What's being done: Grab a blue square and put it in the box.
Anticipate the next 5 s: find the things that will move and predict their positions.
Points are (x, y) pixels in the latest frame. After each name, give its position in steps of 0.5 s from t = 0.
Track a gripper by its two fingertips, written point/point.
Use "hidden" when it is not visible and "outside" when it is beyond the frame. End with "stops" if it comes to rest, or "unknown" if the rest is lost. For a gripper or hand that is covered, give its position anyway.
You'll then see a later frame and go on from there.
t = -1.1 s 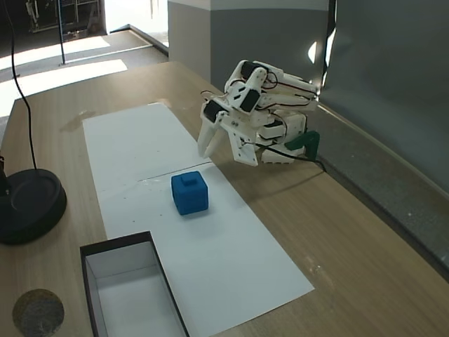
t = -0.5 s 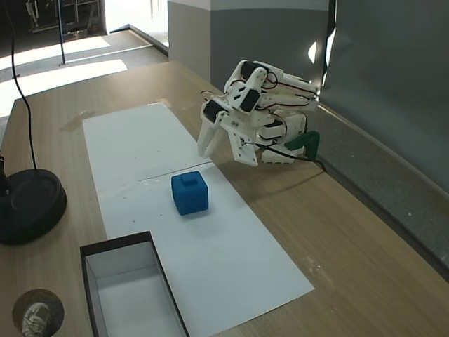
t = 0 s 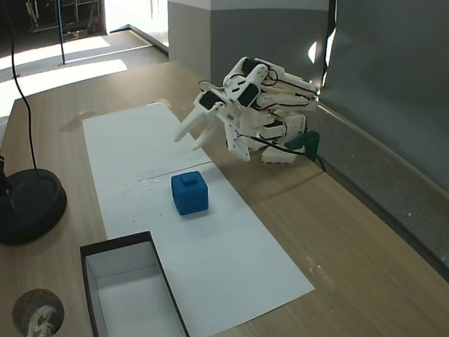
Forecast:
blue cube: (190, 192) (190, 192) (190, 192) (190, 193) (186, 186) (171, 162) (151, 163) (120, 213) (117, 235) (122, 248) (127, 262)
gripper: (190, 150)/(177, 142) (192, 126)/(168, 114) (192, 167)/(155, 186) (198, 174)/(163, 197) (212, 179)/(180, 205) (209, 186)/(199, 194) (155, 124)/(145, 116) (121, 219)/(109, 217) (127, 239)/(115, 239) (142, 192)/(112, 188) outside

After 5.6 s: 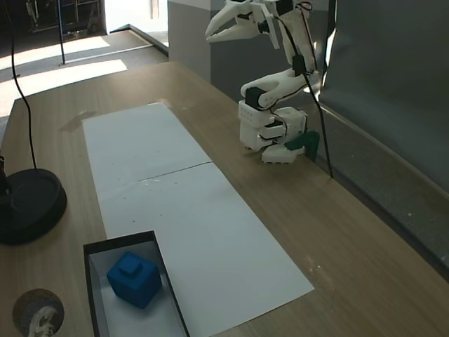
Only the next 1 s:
gripper: (206, 36)/(206, 36) (188, 77)/(188, 77) (179, 139)/(179, 139)

